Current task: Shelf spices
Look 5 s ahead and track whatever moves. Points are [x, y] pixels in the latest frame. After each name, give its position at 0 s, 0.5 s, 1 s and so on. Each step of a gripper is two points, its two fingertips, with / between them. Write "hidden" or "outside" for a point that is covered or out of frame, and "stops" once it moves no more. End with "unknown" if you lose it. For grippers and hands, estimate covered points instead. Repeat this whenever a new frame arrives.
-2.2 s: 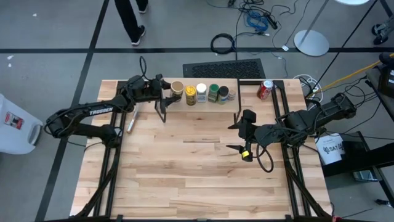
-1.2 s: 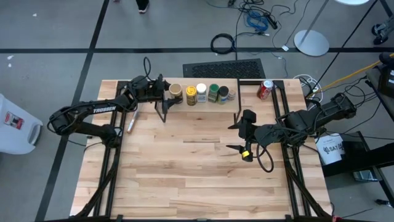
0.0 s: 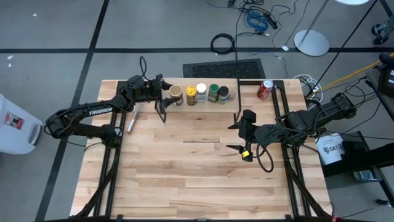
robot's left gripper: [178, 88]/[180, 98] [178, 88]/[179, 99] [178, 86]/[180, 98] [179, 85]/[180, 97] [168, 77]/[171, 90] [154, 87]/[156, 99] [152, 109]/[150, 119] [161, 130]/[160, 132] [163, 145]/[163, 145] [162, 148]/[162, 148] [161, 148]/[161, 148]
robot's right gripper: [227, 145]/[228, 129] [227, 145]/[228, 129] [227, 145]/[228, 129] [227, 145]/[228, 129] [227, 145]/[229, 129] [227, 145]/[229, 129] [230, 149]/[230, 137] [232, 150]/[232, 150] [229, 158]/[229, 158] [234, 159]/[234, 159] [239, 157]/[239, 157]

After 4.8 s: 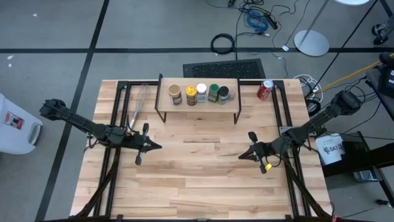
robot's left gripper: [162, 148]/[162, 148] [161, 150]/[161, 150] [160, 145]/[160, 145] [158, 145]/[158, 145] [158, 145]/[158, 145] [158, 145]/[158, 145] [158, 145]/[158, 145] [158, 145]/[158, 145] [158, 144]/[158, 144] [154, 141]/[154, 141] [155, 134]/[155, 134]
robot's right gripper: [238, 158]/[238, 158] [240, 157]/[240, 157] [242, 156]/[242, 156] [245, 155]/[245, 155] [247, 149]/[247, 149] [246, 142]/[246, 142] [246, 139]/[246, 139] stops

